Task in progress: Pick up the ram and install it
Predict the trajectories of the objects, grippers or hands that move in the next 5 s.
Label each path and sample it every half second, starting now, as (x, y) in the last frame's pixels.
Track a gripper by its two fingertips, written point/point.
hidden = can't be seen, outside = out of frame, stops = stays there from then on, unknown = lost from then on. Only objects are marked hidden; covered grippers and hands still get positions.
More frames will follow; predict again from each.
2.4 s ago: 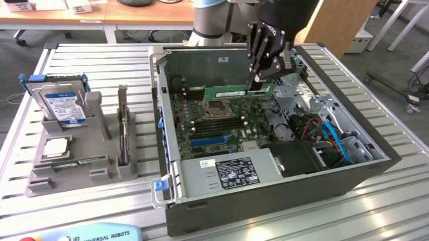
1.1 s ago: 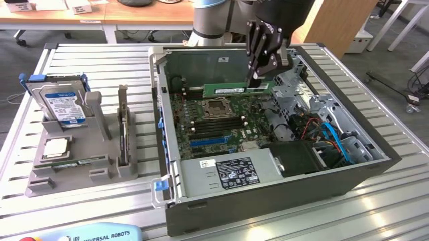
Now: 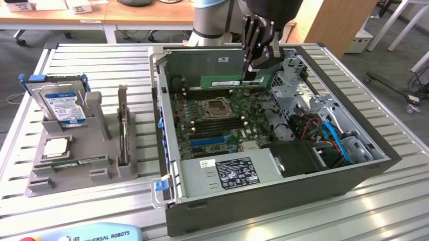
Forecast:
green RAM stick: (235, 82) (233, 79) (232, 77) (231, 75) (230, 73) (230, 73) (230, 74) (230, 75) stops
gripper: (247, 78)/(247, 79) (245, 75)/(245, 76) (242, 72)/(243, 72) (241, 69)/(241, 69) (241, 68)/(241, 69) (242, 69)/(242, 69) (242, 69)/(242, 69) (242, 69)/(242, 70) (241, 73)/(241, 73) stops

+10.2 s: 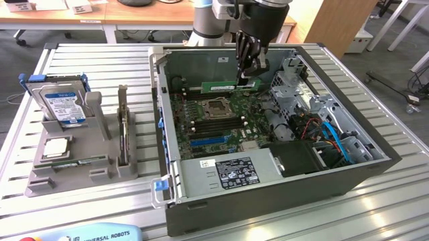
green RAM stick: (231, 86) (231, 87) (231, 87) (231, 87) (230, 88) (230, 89) (229, 90) (229, 92) (229, 93) stops
gripper: (240, 84)/(240, 84) (240, 84)/(240, 84) (240, 84)/(240, 84) (240, 84)/(240, 84) (240, 84)/(240, 85) (240, 86)/(240, 86) (239, 88)/(239, 88) (239, 89)/(239, 90) (238, 90)/(238, 91) stops

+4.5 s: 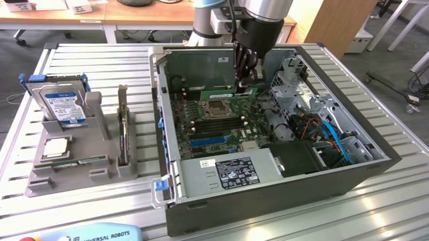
green RAM stick: (229, 94) (228, 96) (228, 97) (228, 98) (228, 100) (227, 101) (227, 102) (227, 104) stops
gripper: (238, 92)/(238, 92) (238, 93)/(238, 94) (237, 95)/(237, 95) (237, 96)/(237, 96) (236, 97)/(237, 97) (236, 98)/(236, 99) (236, 99)/(236, 100) (235, 100)/(236, 101) stops

